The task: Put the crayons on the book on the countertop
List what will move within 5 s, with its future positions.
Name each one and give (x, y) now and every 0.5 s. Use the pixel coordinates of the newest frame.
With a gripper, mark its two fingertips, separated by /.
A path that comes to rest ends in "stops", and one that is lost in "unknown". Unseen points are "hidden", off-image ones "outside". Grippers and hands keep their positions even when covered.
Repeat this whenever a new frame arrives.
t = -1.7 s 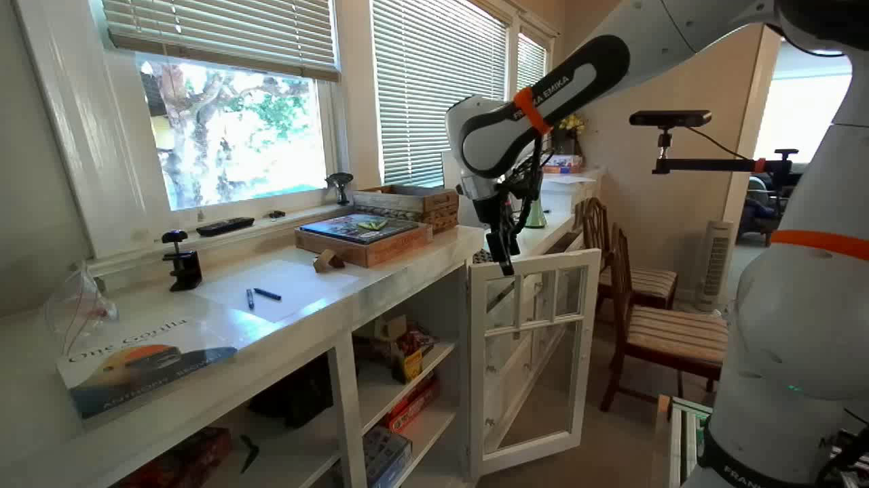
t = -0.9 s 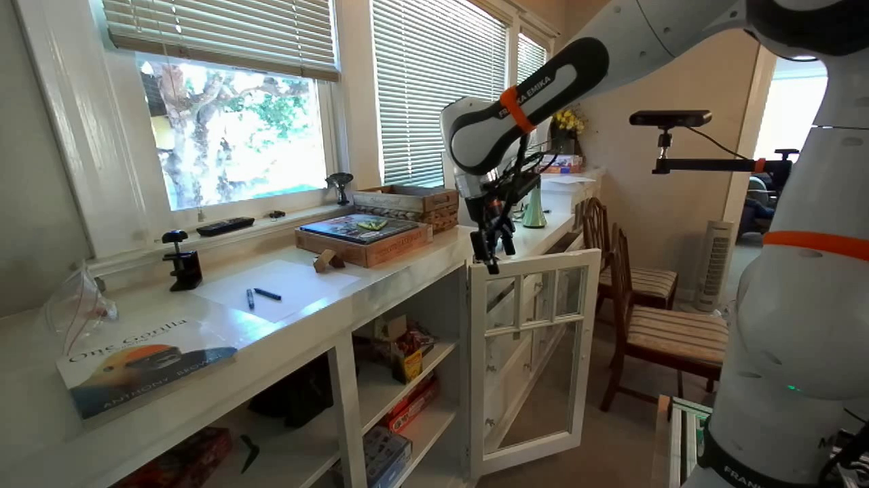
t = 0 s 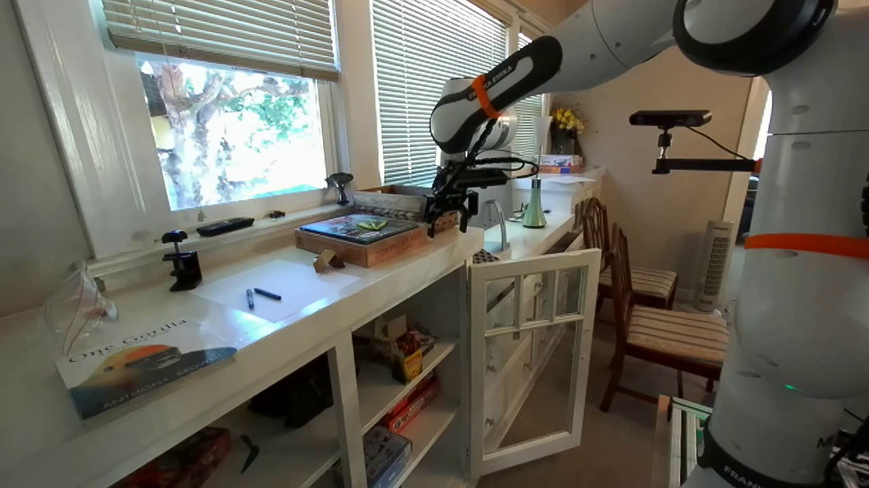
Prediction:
gripper: (462, 232)/(433, 238) (455, 228)/(426, 232) (451, 216)/(422, 219) (453, 207)/(423, 208) (450, 210)/(420, 210) (432, 214)/(402, 215) (417, 214)/(387, 215) (413, 220)/(384, 223) (408, 217)/(379, 221) (408, 221)/(378, 224) (400, 221)/(385, 222)

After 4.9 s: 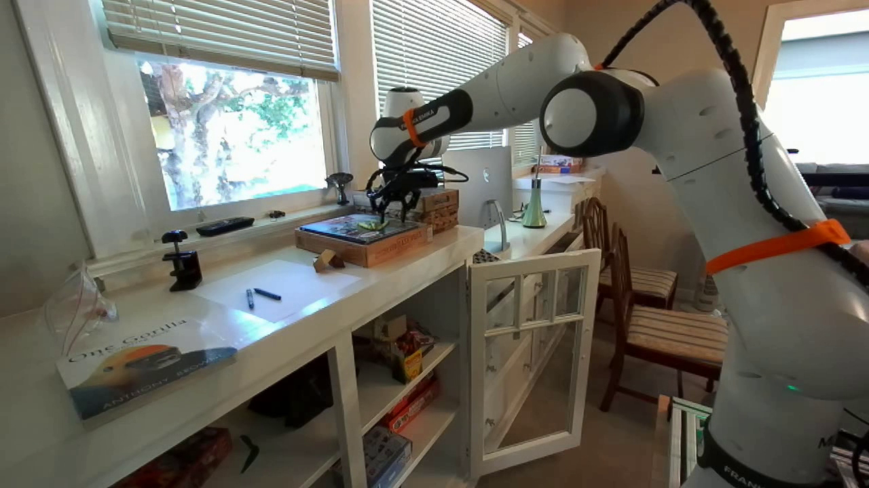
green crayon: (398, 225) (398, 226) (398, 226) (395, 226) (384, 224) (371, 222) (358, 237) (349, 260) (345, 275) (343, 283) (341, 283)
gripper: (402, 221)/(383, 223) (400, 221)/(385, 223) (408, 223)/(387, 225) (398, 225)/(395, 225) (392, 225)/(388, 225) (368, 217)/(365, 217) (353, 235)/(349, 235) (348, 256)/(344, 257) (343, 277)/(339, 278) (341, 280)/(336, 281) (349, 272)/(325, 276)

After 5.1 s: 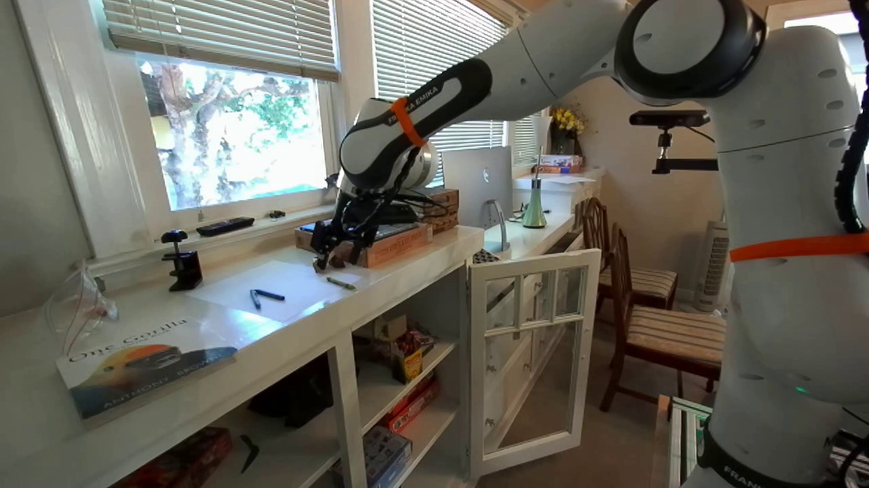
gripper: (351, 264)/(323, 269) (375, 223)/(345, 229) (405, 206)/(374, 212) (410, 210)/(380, 214) (409, 213)/(379, 217) (405, 214)/(375, 217) (400, 217)/(370, 220) (396, 218)/(370, 221) (386, 221)/(378, 223) (385, 222)/(381, 223) (380, 212)/(377, 212)

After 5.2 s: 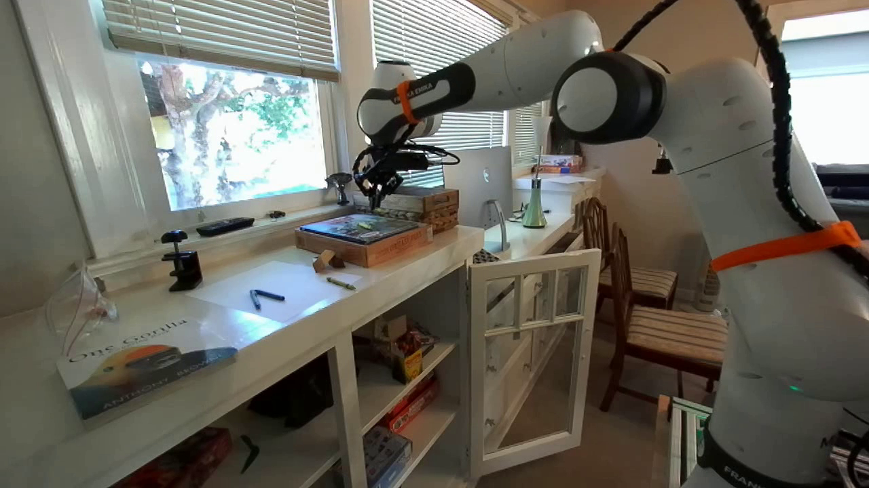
yellow-green crayon: (379, 211) (372, 220) (367, 237) (364, 259) (362, 272) (361, 277) stops
gripper: (377, 208)/(374, 208) (368, 222)/(365, 222) (362, 237)/(359, 238) (353, 260)/(350, 261) (352, 272)/(349, 273) (354, 274)/(346, 276) (364, 267)/(338, 274) (377, 252)/(346, 260) (386, 233)/(354, 240) (392, 219)/(361, 226) (413, 203)/(384, 209)

